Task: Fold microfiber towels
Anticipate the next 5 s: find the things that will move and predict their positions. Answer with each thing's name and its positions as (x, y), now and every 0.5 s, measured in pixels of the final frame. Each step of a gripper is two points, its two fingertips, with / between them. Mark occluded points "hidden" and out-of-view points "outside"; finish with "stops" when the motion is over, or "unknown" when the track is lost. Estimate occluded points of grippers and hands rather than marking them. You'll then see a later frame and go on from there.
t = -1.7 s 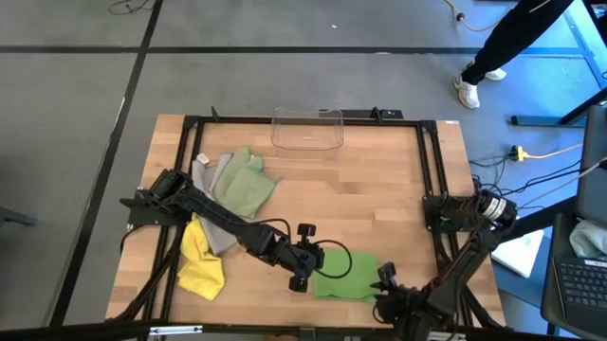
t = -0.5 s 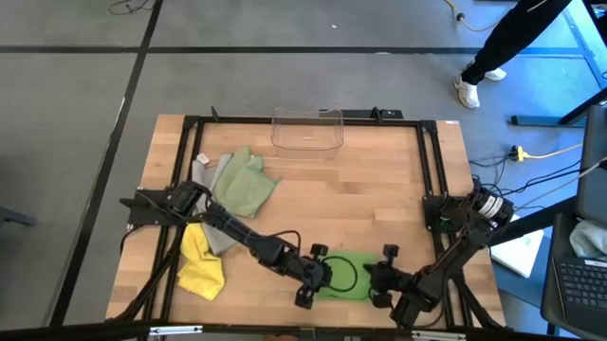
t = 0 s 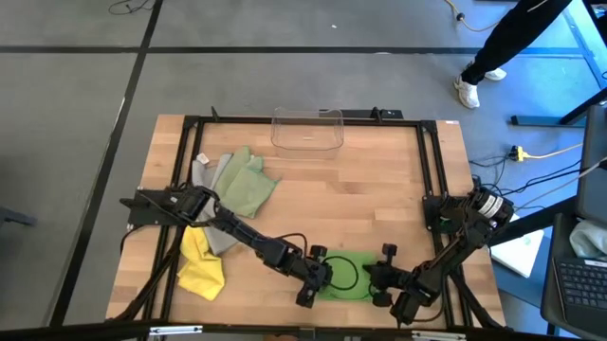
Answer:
bright green microfiber towel: (347, 276) (348, 275) (348, 274) (349, 273) (348, 273) (346, 269) (341, 260) (338, 255) (336, 253) stops
robot's left gripper: (327, 284)/(326, 287) (328, 283)/(327, 286) (337, 271)/(336, 274) (332, 268)/(331, 271) (331, 269)/(330, 273) (323, 267)/(323, 270) (323, 257)/(323, 260) (311, 249)/(311, 253) (309, 250)/(309, 254) (295, 267)/(293, 269) (303, 258)/(297, 262)
robot's right gripper: (364, 266)/(364, 266) (363, 266)/(363, 266) (358, 274)/(358, 274) (358, 273)/(358, 273) (359, 271)/(359, 271) (358, 272)/(358, 272) (347, 254)/(347, 254) (346, 253)/(346, 253) (343, 251)/(343, 249) (351, 257)/(351, 252) (351, 255)/(351, 251)

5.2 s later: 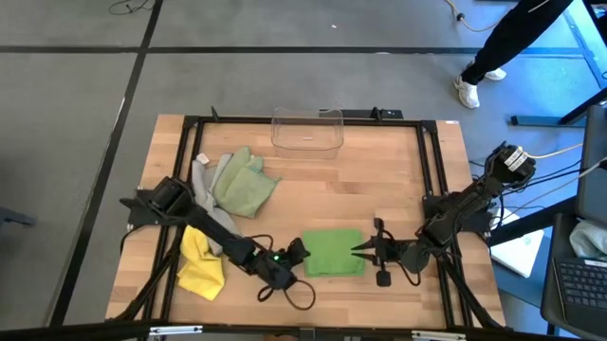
robot's left gripper: (310, 253)/(304, 259) (312, 250)/(305, 256) (315, 251)/(309, 257) (314, 255)/(311, 258) (312, 257)/(311, 258) (311, 265)/(310, 266) (310, 265)/(308, 267) (315, 249)/(313, 252) (317, 262)/(315, 265) (331, 263)/(329, 266) (334, 252)/(333, 255)
robot's right gripper: (352, 255)/(351, 251) (352, 255)/(351, 251) (352, 255)/(352, 251) (352, 255)/(352, 251) (352, 255)/(352, 250) (352, 257)/(352, 253) (347, 239)/(348, 236) (347, 241)/(348, 238) (343, 236)/(343, 233) (325, 224)/(325, 221) (333, 219)/(333, 215)

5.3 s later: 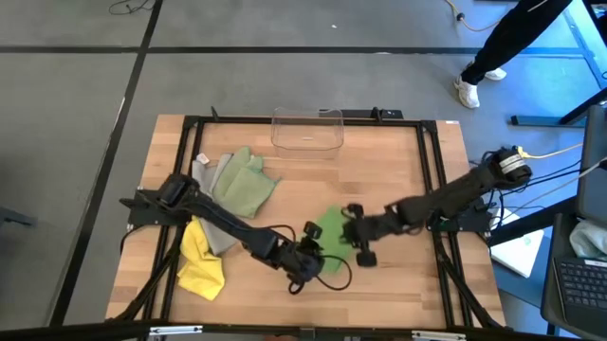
bright green microfiber towel: (331, 241) (333, 243) (335, 246) stops
robot's left gripper: (322, 249)/(321, 252) (315, 239)/(314, 242) (316, 246)/(315, 249) (318, 254)/(317, 258) (319, 249)/(318, 252) (318, 248)/(318, 251) (318, 249)/(318, 252) (331, 243)/(330, 246) (339, 245)/(338, 249) (346, 249)/(345, 252) (341, 249)/(340, 252)
robot's right gripper: (340, 246)/(340, 242) (323, 259)/(323, 253) (330, 263)/(330, 258) (343, 276)/(341, 271) (351, 274)/(348, 270) (350, 267)/(347, 263) (354, 278)/(350, 271) (354, 280)/(348, 263) (351, 277)/(347, 262) (352, 276)/(350, 265) (353, 279)/(350, 267)

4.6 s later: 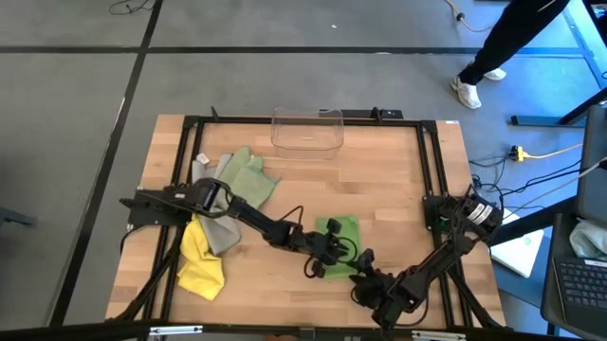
robot's left gripper: (348, 250)/(347, 253) (341, 250)/(340, 253) (340, 252)/(339, 255) (340, 252)/(339, 255) (341, 251)/(339, 255) (341, 251)/(339, 254) (340, 251)/(339, 254) (340, 250)/(339, 254) (340, 250)/(339, 253) (339, 243)/(337, 246) (328, 243)/(327, 246)
robot's right gripper: (353, 277)/(350, 266) (353, 279)/(351, 267) (350, 272)/(348, 260) (347, 264)/(347, 253) (345, 277)/(343, 265) (340, 282)/(339, 269) (348, 272)/(348, 260) (348, 265)/(347, 253) (345, 263)/(345, 261) (343, 268)/(343, 268) (346, 274)/(346, 273)

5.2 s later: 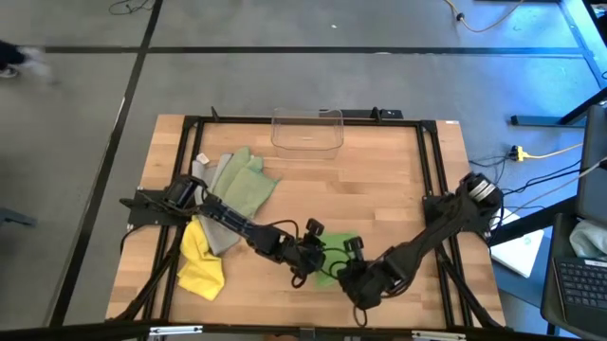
bright green microfiber towel: (338, 259) (337, 251) (335, 247) (335, 246) (336, 249) (335, 246) (335, 242) (335, 239) stops
robot's left gripper: (325, 245)/(324, 248) (324, 252)/(322, 255) (324, 251)/(322, 255) (321, 254)/(319, 257) (320, 258)/(319, 262) (322, 259)/(320, 262) (324, 267)/(322, 270) (335, 244)/(334, 247) (332, 238)/(331, 241) stops
robot's right gripper: (345, 271)/(345, 270) (347, 254)/(347, 253) (344, 257)/(344, 256) (344, 250)/(344, 249) (348, 253)/(348, 252) (346, 239)/(346, 238) (346, 233)/(346, 232) (343, 233)/(343, 232) (344, 235)/(344, 232) (342, 236)/(343, 230) (345, 239)/(345, 228)

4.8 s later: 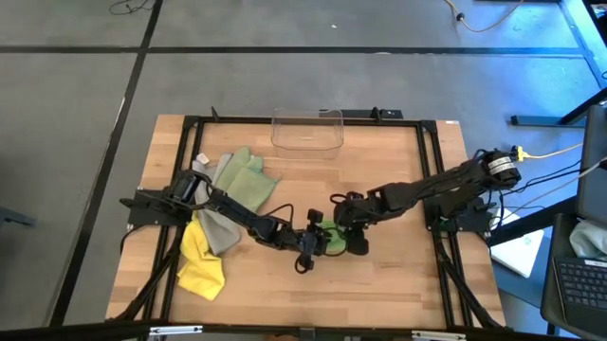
bright green microfiber towel: (334, 238) (335, 237) (337, 229) (335, 233) (334, 236) (337, 237) (339, 240) (342, 237) (348, 215) (350, 211) (352, 210)
robot's left gripper: (331, 237)/(331, 240) (331, 236)/(331, 239) (331, 236)/(330, 239) (334, 232)/(334, 235) (330, 228)/(329, 231) (327, 226)/(326, 229) (324, 220)/(323, 223) (328, 221)/(328, 225) (326, 220)/(326, 223) (329, 226)/(327, 230) (336, 215)/(329, 224)
robot's right gripper: (342, 236)/(342, 225) (348, 245)/(347, 235) (350, 227)/(350, 220) (343, 236)/(343, 229) (339, 237)/(338, 230) (344, 236)/(345, 228) (351, 239)/(351, 232) (352, 244)/(352, 237) (361, 216)/(363, 209) (353, 221)/(355, 214) (360, 231)/(362, 222)

